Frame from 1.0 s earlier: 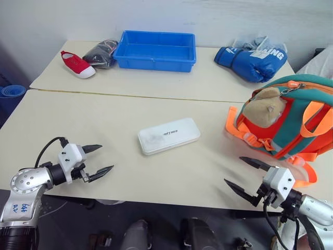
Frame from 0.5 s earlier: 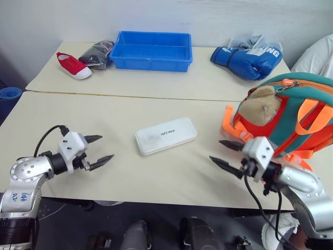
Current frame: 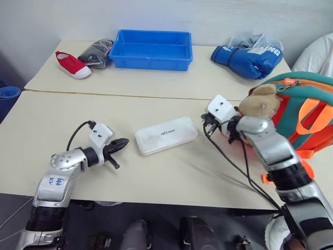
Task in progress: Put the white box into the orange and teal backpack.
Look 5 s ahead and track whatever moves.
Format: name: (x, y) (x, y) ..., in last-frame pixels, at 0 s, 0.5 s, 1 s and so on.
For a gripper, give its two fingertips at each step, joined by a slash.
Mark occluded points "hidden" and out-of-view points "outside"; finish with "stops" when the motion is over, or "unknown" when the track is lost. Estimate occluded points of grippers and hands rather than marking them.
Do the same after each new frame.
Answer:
white box: (166, 136) (167, 137) (170, 149) (171, 152) (176, 153) (174, 150) (177, 152) (168, 154) (162, 149) (156, 145) (132, 129)
orange and teal backpack: (290, 116) (290, 116) (290, 116) (290, 116) (296, 119) (299, 121) (299, 121) (296, 119) (292, 116) (288, 114) (266, 113)
tan plush keychain: (260, 105) (260, 105) (261, 105) (259, 105) (267, 108) (273, 110) (272, 109) (269, 109) (263, 107) (257, 103) (224, 96)
left gripper: (128, 139)/(129, 141) (134, 137)/(135, 139) (137, 145)/(137, 147) (129, 153)/(129, 154) (144, 142)/(134, 148) (162, 142)/(152, 149) (169, 155)/(161, 157) (157, 162)/(153, 158) (151, 158)/(147, 154) (146, 155)/(142, 150) (127, 138)/(122, 134)
right gripper: (202, 115)/(201, 117) (198, 124)/(196, 126) (202, 148)/(201, 150) (214, 158)/(213, 160) (212, 156)/(211, 158) (207, 152)/(206, 154) (211, 158)/(210, 160) (257, 175)/(248, 180) (321, 164)/(289, 169) (285, 123)/(258, 130) (224, 121)/(214, 125)

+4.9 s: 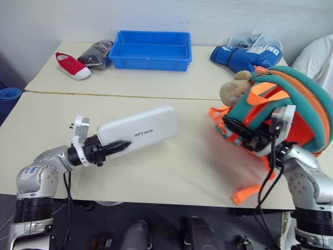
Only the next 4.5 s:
white box: (137, 132) (112, 114) (120, 90) (165, 103) hidden hidden hidden hidden hidden hidden
orange and teal backpack: (276, 111) (228, 119) (234, 124) (238, 120) (241, 124) (241, 125) (239, 122) (238, 122) (235, 122) (229, 122)
tan plush keychain: (236, 91) (175, 114) (194, 126) (193, 124) (190, 126) (189, 128) (193, 126) (197, 125) (191, 126) (170, 127)
left gripper: (132, 142)/(126, 137) (111, 124)/(106, 121) (116, 109)/(109, 105) (155, 118)/(149, 113) (196, 113)/(191, 109) (216, 103)/(211, 113) (189, 100)/(184, 123) (186, 112)/(186, 132) (184, 120)/(187, 131) (163, 123)/(165, 130)
right gripper: (233, 115)/(222, 118) (188, 145)/(180, 151) (217, 147)/(212, 153) (211, 141)/(205, 146) (214, 146)/(208, 151) (214, 148)/(208, 153) (214, 144)/(208, 149) (213, 143)/(207, 147) (215, 143)/(209, 147) (222, 142)/(216, 146)

